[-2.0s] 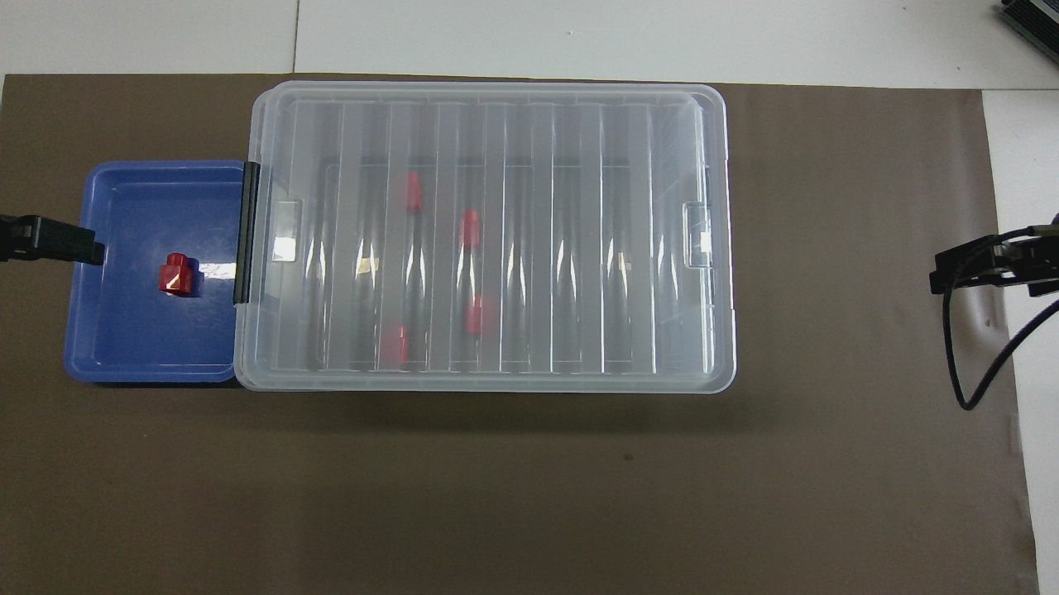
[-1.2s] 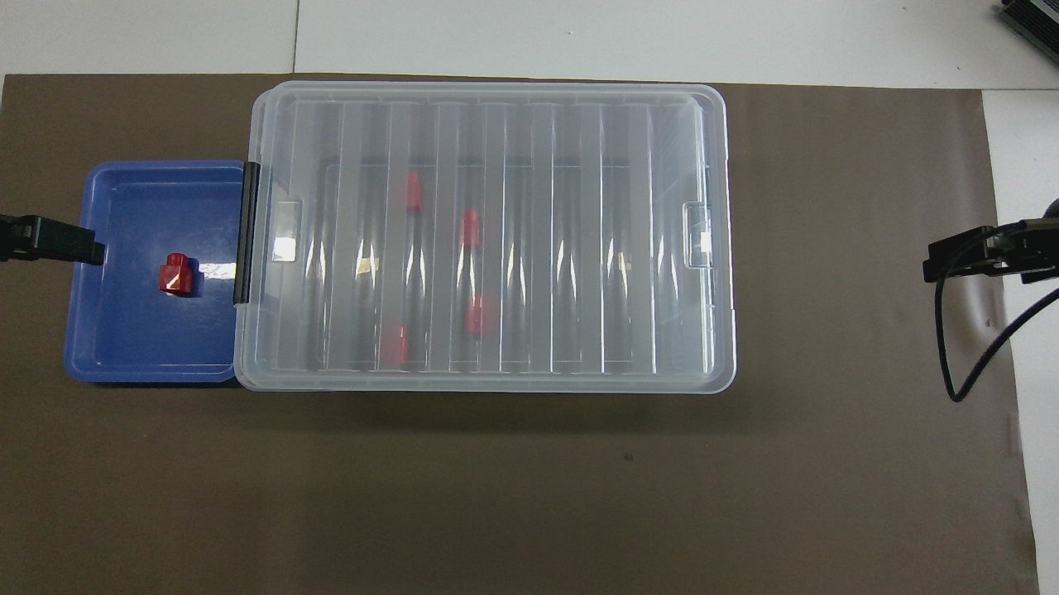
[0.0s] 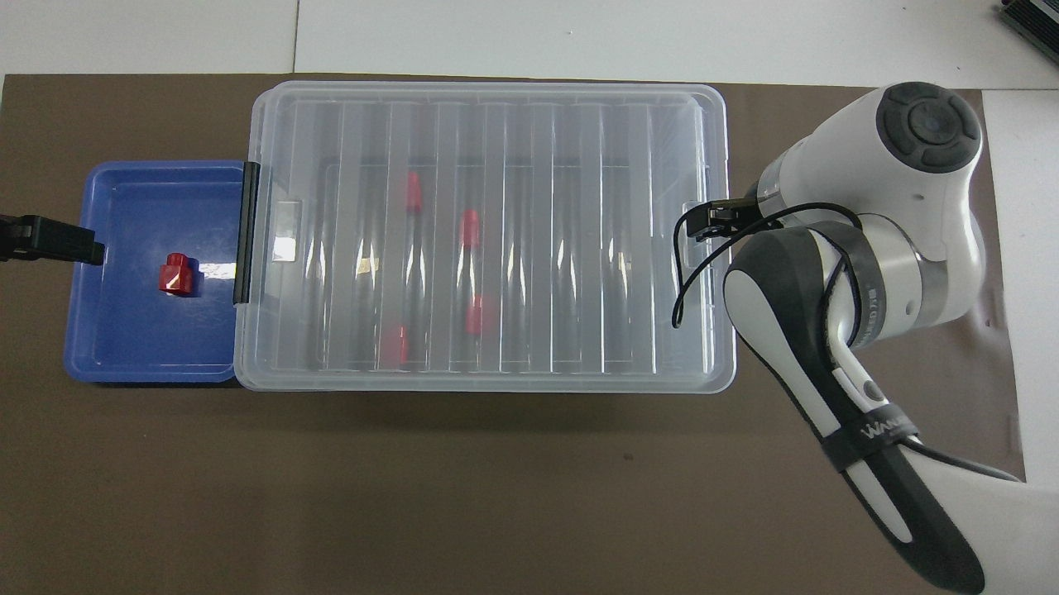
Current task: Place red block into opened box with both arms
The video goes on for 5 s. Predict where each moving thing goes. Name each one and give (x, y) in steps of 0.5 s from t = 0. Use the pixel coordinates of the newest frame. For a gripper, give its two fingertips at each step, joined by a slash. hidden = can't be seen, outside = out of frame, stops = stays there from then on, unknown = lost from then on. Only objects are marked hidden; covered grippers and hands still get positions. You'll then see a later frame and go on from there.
red block: (175, 274) (175, 274) (175, 274) (175, 274) (175, 274) (175, 274) (175, 274) (175, 274) (174, 273) (165, 265) (144, 249)
clear ribbed plastic lid: (487, 236) (512, 235) (550, 235) (594, 235) (640, 235) (655, 236) stops
robot's left gripper: (91, 253)/(2, 250) (91, 253)/(2, 250) (91, 253)/(2, 250) (108, 244)/(23, 242) (131, 243)/(55, 244) (154, 265)/(86, 269) (185, 266)/(124, 270) (193, 266)/(135, 270) (186, 270)/(158, 272) (181, 263)/(159, 265) (146, 240)/(120, 241)
robot's right gripper: (770, 233)/(703, 233) (801, 227)/(733, 226) (837, 224)/(767, 222) (882, 221)/(811, 218) (928, 226)/(856, 219) (953, 233)/(879, 224) (958, 227)/(882, 219) (1022, 269)/(930, 258) (1009, 299)/(918, 288) stops

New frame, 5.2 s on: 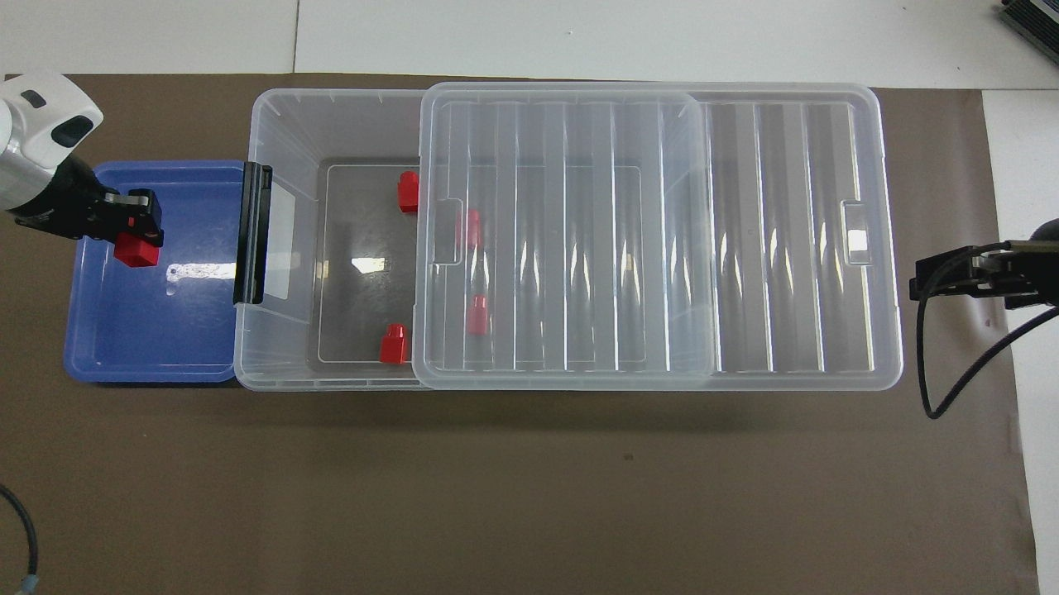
red block: (136, 243) (240, 229) (299, 227) (337, 241) (369, 256) stops
robot's left gripper: (154, 238)/(126, 239) (265, 228)/(237, 234) (314, 215)/(289, 220) (359, 243)/(337, 246) (376, 250)/(356, 253) (383, 248)/(346, 253) (383, 242)/(327, 254) (354, 235)/(286, 250) (286, 220)/(206, 234) (148, 233)/(54, 238) (87, 247)/outside

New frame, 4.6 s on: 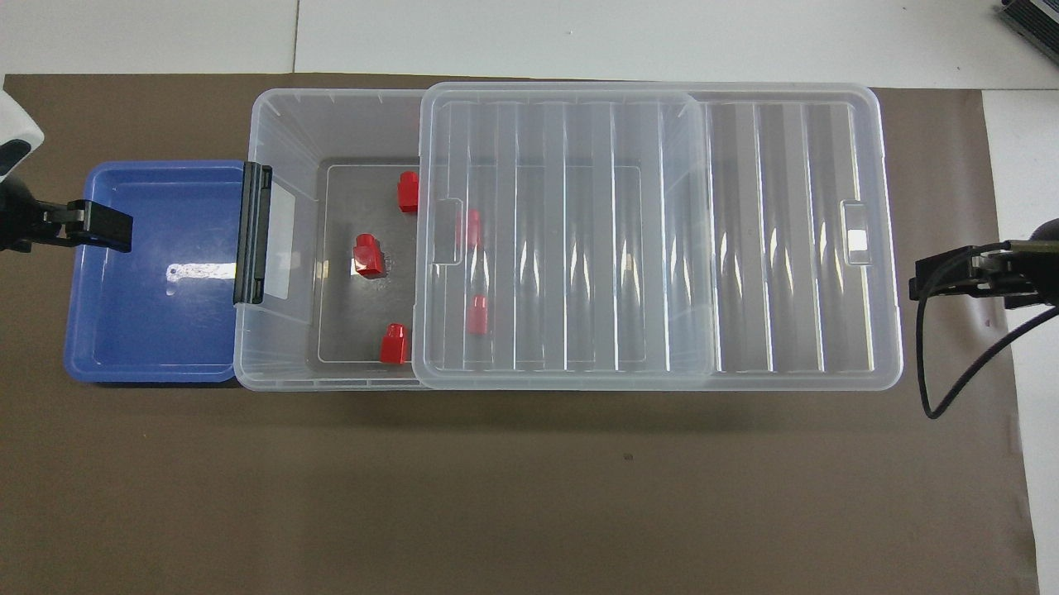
robot's left gripper: (122, 240)/(27, 241) (88, 252)/outside (96, 261)/(6, 262) (97, 264)/(8, 265) (92, 264)/(1, 264) (76, 267)/outside stops
robot's right gripper: (1006, 298)/(916, 289) (1006, 298)/(916, 289) (1006, 298)/(916, 289) (1006, 298)/(916, 289) (1006, 298)/(916, 289) (1006, 298)/(916, 289) (1006, 298)/(916, 289) (1006, 298)/(916, 289) (1014, 294)/(924, 285) (994, 282)/(952, 282) (964, 255)/(963, 255)

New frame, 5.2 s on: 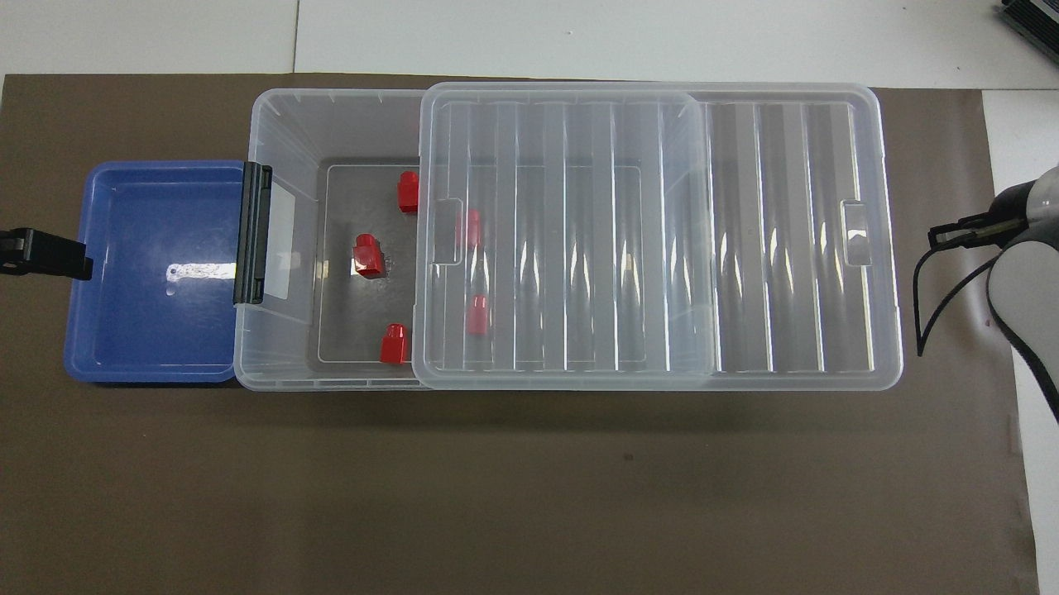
clear ribbed plastic lid: (655, 236) (641, 235) (602, 235) (555, 236) (522, 236) (502, 236) (488, 236) stops
robot's right gripper: (938, 239)/(937, 239) (881, 215)/(880, 215) (836, 212)/(836, 213) (789, 217)/(789, 217) (756, 222)/(755, 222) (734, 226)/(734, 226) (729, 230)/(726, 230) (878, 210)/(821, 219) (996, 259)/(914, 247) (1026, 310)/(939, 285) (1022, 310)/(935, 286)

